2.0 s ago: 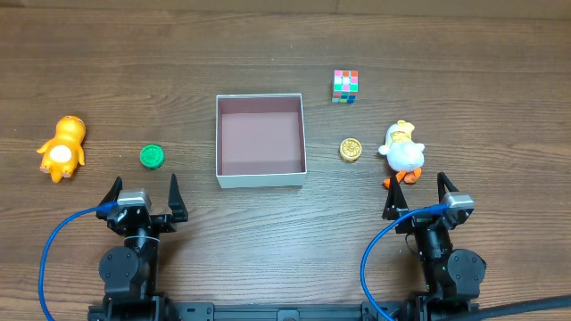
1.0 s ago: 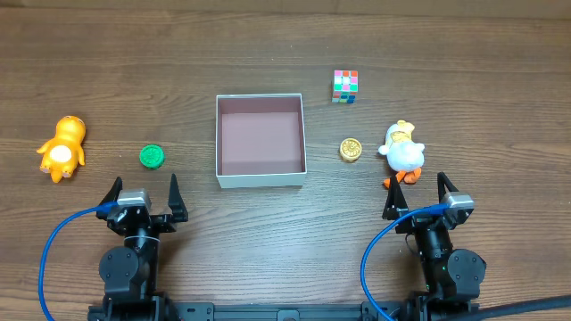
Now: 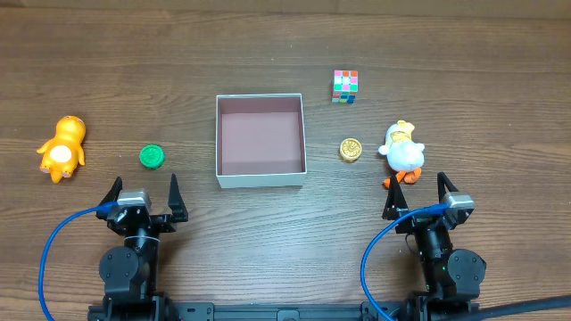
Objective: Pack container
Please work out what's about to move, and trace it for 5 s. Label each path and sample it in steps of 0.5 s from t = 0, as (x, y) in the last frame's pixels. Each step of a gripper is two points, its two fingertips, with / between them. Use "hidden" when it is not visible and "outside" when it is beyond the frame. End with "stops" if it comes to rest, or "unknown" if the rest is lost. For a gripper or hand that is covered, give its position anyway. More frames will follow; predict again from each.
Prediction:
robot's right gripper: (394, 178)/(438, 174) (394, 178)/(438, 174) (393, 178)/(438, 174) (394, 178)/(438, 174) (393, 178)/(438, 174) (394, 178)/(438, 174) (387, 180)/(431, 174) (373, 189)/(414, 172) (386, 182)/(433, 170) (381, 144)/(422, 141) (361, 121)/(404, 119)

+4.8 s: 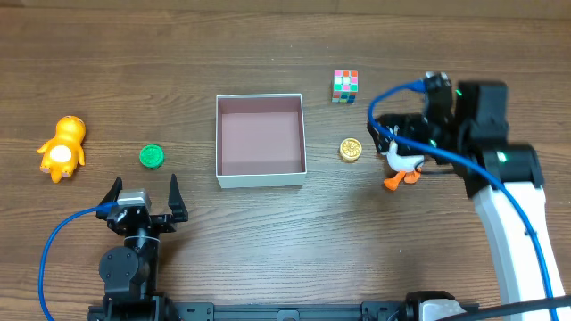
robot's right gripper: (368, 124)/(410, 122) (348, 112)/(389, 110) (334, 123)/(378, 116) (331, 108)/(375, 105) (329, 89)/(371, 86) (326, 72)/(368, 73) (335, 79)/(375, 83) (332, 82)/(371, 85) (325, 90)/(364, 89) (326, 91)/(360, 90) (330, 88)/(357, 87)

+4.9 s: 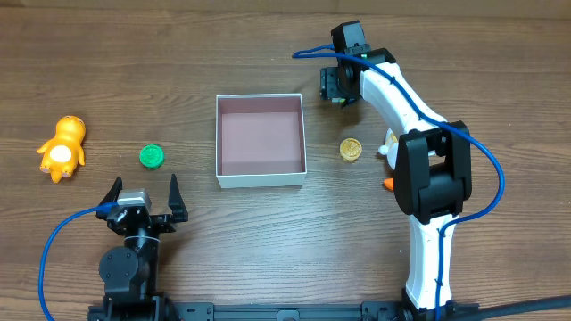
multicoloured puzzle cube: (345, 86) (345, 86) (345, 86) (344, 86) (345, 85) (349, 77) (343, 73) (317, 91) (291, 110) (279, 125) (280, 131)
robot's right gripper: (329, 88)/(358, 87) (333, 87)/(356, 86) (332, 85)/(357, 85) (330, 82)/(358, 82) (338, 81)/(358, 83) (339, 83)/(360, 84) (335, 49)/(359, 49) (304, 83)/(330, 82) (270, 102)/(295, 100) (268, 119)/(291, 119) (269, 127)/(291, 127)

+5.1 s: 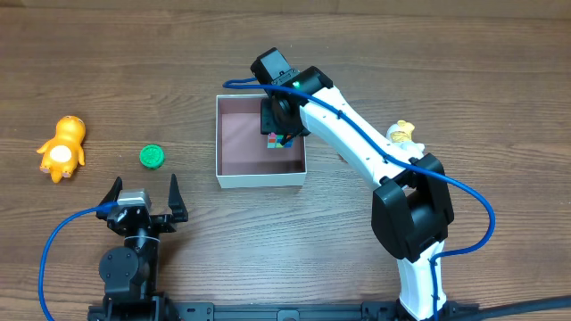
robot's right gripper: (270, 126)/(291, 126) (274, 119)/(296, 120) (273, 117)/(295, 117) (274, 115)/(297, 115) (273, 114)/(299, 114) (273, 114)/(302, 113) (277, 80)/(321, 78) (330, 66)/(380, 71) (395, 62)/(452, 71) (402, 83)/(457, 92) (400, 103)/(454, 109)

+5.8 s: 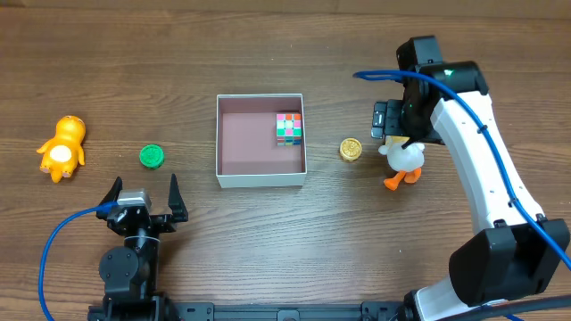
robot's right gripper: (382, 131)/(429, 136) (389, 142)/(432, 146) (388, 144)/(430, 148) (385, 150)/(426, 155) (383, 154)/(424, 158) (383, 151)/(424, 156) (383, 143)/(423, 148) (384, 138)/(424, 143) (384, 142)/(424, 147) (383, 148)/(424, 153) (383, 149)/(424, 155)

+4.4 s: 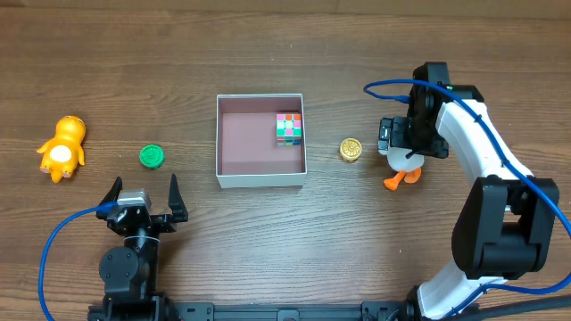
white plush duck with orange feet: (403, 153) (403, 153) (403, 153) (403, 153) (403, 153) (402, 154) (405, 142) (393, 109) (328, 100) (273, 115) (266, 128)
robot's right gripper: (383, 146)/(424, 152) (383, 149)/(424, 155) (386, 150)/(427, 155) (385, 150)/(426, 154) (384, 150)/(424, 154) (387, 153)/(419, 156) (396, 153)/(413, 155) (398, 103)/(414, 105) (312, 109)/(329, 105) (268, 125)/(286, 118) (260, 136)/(278, 128)

